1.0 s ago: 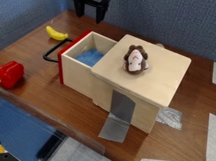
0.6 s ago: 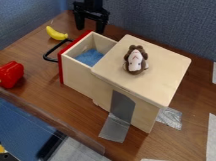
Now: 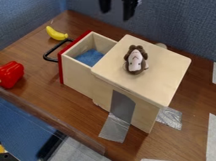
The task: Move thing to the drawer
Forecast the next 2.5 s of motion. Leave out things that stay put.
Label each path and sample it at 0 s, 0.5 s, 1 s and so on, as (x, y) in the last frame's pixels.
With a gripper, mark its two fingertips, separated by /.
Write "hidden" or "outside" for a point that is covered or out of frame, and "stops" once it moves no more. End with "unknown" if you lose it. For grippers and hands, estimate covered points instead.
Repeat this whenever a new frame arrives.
brown plush monkey: (136, 60) (136, 60) (135, 60) (129, 57) (115, 38) (95, 38)
black robot gripper: (105, 12)/(126, 20) (122, 22)/(144, 34) (128, 42)/(147, 57) (126, 54)/(141, 66) (114, 40)/(123, 46) (96, 42)/(103, 47)

